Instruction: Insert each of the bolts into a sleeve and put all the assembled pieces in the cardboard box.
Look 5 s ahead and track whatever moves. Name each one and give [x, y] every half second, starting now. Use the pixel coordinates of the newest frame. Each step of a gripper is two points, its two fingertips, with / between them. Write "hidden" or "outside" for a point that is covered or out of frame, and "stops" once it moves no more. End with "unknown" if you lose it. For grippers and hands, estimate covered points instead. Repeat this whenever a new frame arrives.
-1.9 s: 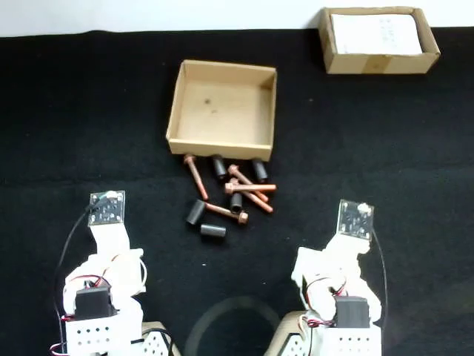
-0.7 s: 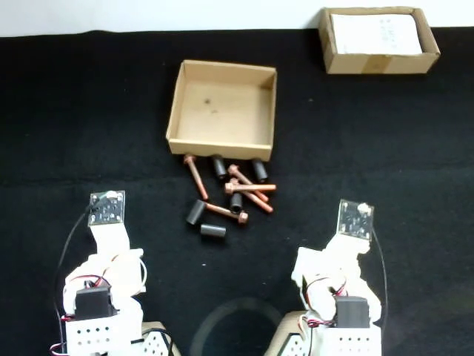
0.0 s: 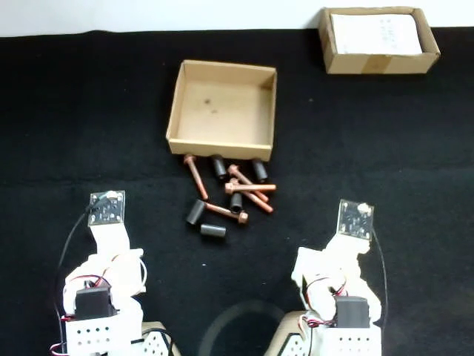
left gripper: [117, 261]/[124, 261] [117, 261]/[124, 261] [113, 243]/[121, 243] [116, 216]/[123, 216] [128, 218]/[136, 219] [132, 219]/[140, 221] [127, 214]/[135, 216] [121, 208]/[130, 210] [117, 202]/[125, 203] [97, 192]/[105, 192] [90, 205]/[98, 204]
right gripper: [323, 262]/[331, 264] [323, 262]/[331, 264] [323, 262]/[331, 264] [323, 262]/[331, 264] [323, 262]/[331, 264] [321, 262]/[330, 264] [328, 236]/[346, 238] [337, 203]/[366, 206] [350, 208]/[380, 213] [318, 220]/[346, 217] [259, 235]/[280, 219]

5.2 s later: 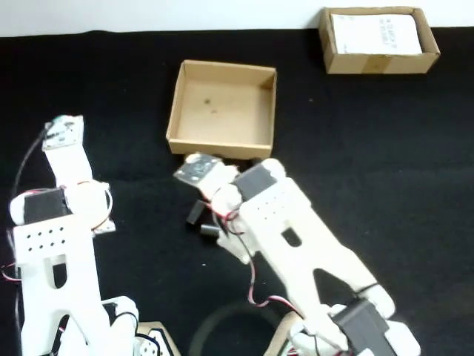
black sleeve: [213, 231] [213, 231] hidden hidden [213, 231] hidden hidden hidden hidden [378, 199] hidden
left gripper: [94, 216]/[102, 215] [105, 219]/[113, 217] [105, 217]/[113, 216] [105, 217]/[113, 216] [105, 217]/[113, 216] [105, 217]/[113, 216] [105, 217]/[113, 216] [105, 217]/[113, 216] [103, 218]/[115, 217] [109, 218]/[133, 220] [174, 189]/[189, 213]
right gripper: [236, 240]/[253, 220] [223, 238]/[241, 217] [208, 239]/[225, 217] [203, 233]/[220, 211] [199, 222]/[217, 201] [191, 239]/[209, 218] [200, 241]/[213, 222] [215, 219]/[225, 208] [273, 165]/[288, 160] [364, 197]/[387, 200] outside

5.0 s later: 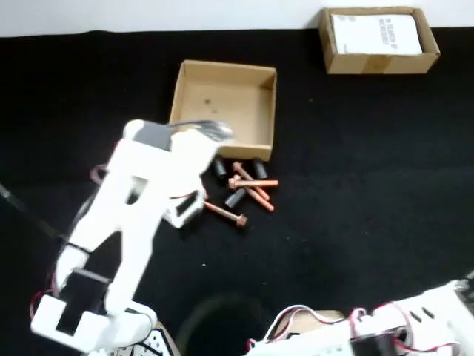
black sleeve: hidden hidden hidden hidden hidden hidden hidden hidden hidden [293, 205] [248, 205]
black sleeve: [196, 212] hidden [196, 212] [196, 212] [196, 212] [196, 212] hidden [197, 255] stops
copper bolt: [224, 213] [224, 213] [224, 213] [224, 213] [224, 212] [225, 212] hidden hidden hidden [179, 199] [194, 186]
left gripper: [174, 189]/[189, 213] [222, 200]/[224, 226] [241, 195]/[240, 219] [242, 194]/[240, 218] [234, 199]/[232, 222] [238, 202]/[236, 216] [241, 185]/[244, 193] [240, 160]/[247, 166] [207, 165]/[220, 171] [167, 185]/[186, 191] [180, 171]/[198, 174]
right gripper: outside outside outside outside outside outside outside outside [342, 216]/[360, 217] [283, 205]/[300, 203] [238, 209]/[256, 202]

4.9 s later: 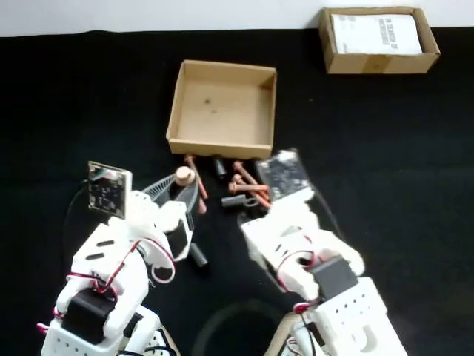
black sleeve: [252, 210] [234, 187] [235, 197] [235, 200] [235, 200] [240, 194] hidden [270, 171] [263, 126] hidden hidden
copper bolt: [192, 189] [205, 171] [220, 168] [234, 148] [230, 159] [233, 156] [237, 174] [263, 174] [262, 127] hidden hidden
left gripper: [178, 175]/[196, 178] [190, 156]/[207, 159] [208, 155]/[225, 158] [223, 134]/[240, 138] [221, 145]/[238, 150] [224, 142]/[241, 146] [229, 161]/[246, 167] [220, 186]/[243, 201] [139, 182]/[163, 185] [103, 196]/[121, 189] [103, 197]/[118, 193]
right gripper: [241, 214]/[259, 207] [223, 188]/[242, 183] [224, 199]/[243, 193] [224, 201]/[243, 195] [224, 202]/[243, 196] [230, 194]/[247, 188] [233, 193]/[250, 187] [254, 171]/[274, 172] [253, 126]/[272, 124] [237, 111]/[250, 102] [221, 135]/[231, 124]

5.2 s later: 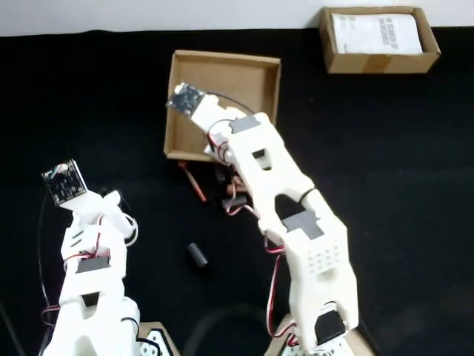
black sleeve: [197, 255] [197, 255] [197, 255] hidden hidden hidden hidden hidden [322, 225] [324, 225] [326, 209]
black sleeve: [234, 202] [235, 212] [235, 218] hidden hidden hidden hidden hidden [235, 218] stops
copper bolt: [252, 190] [248, 201] [246, 208] [246, 208] [246, 208] [246, 208] [246, 208] hidden [246, 208] stops
left gripper: [102, 190]/[117, 189] [102, 190]/[117, 189] [102, 190]/[117, 189] [102, 190]/[117, 189] [102, 190]/[117, 189] [102, 190]/[117, 189] [102, 190]/[117, 189] [105, 195]/[120, 193] [120, 209]/[140, 202] [132, 214]/[154, 210] [152, 194]/[176, 192]
right gripper: [217, 150]/[226, 138] [211, 154]/[229, 144] [206, 200]/[227, 187] [198, 252]/[217, 237] [193, 260]/[211, 246] [192, 260]/[209, 248] [197, 248]/[212, 239] [236, 201]/[250, 195] [308, 222]/[325, 222] [313, 230]/[334, 232] [315, 213]/[335, 217]

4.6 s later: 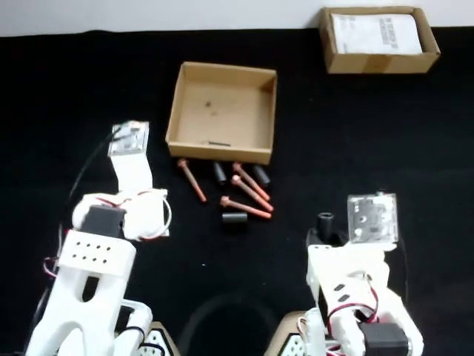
black sleeve: [324, 225] [327, 205] [346, 206] [357, 207] [355, 207] [354, 206] [354, 206] [353, 206] [350, 205] [321, 190] [282, 190]
black sleeve: [235, 218] [235, 218] [235, 218] [235, 218] [235, 218] [235, 218] [233, 223] [230, 230] [227, 236] stops
copper bolt: [246, 208] [246, 208] [246, 208] [246, 208] [246, 208] [246, 208] [244, 209] [243, 210] [238, 212] [236, 181] [237, 188]
left gripper: [133, 216]/[156, 213] [156, 189]/[181, 187] [204, 192]/[227, 192] [232, 193]/[255, 196] [229, 191]/[252, 195] [226, 189]/[250, 195] [225, 190]/[245, 194] [223, 191]/[238, 192] [225, 192]/[237, 193] [228, 162]/[241, 162] [230, 168]/[244, 168]
right gripper: [313, 230]/[335, 232] [315, 208]/[335, 213] [334, 207]/[354, 214] [345, 205]/[364, 214] [344, 205]/[363, 214] [343, 205]/[362, 214] [343, 205]/[361, 214] [342, 205]/[361, 214] [339, 204]/[358, 213] [309, 190]/[329, 195] [270, 193]/[291, 192]

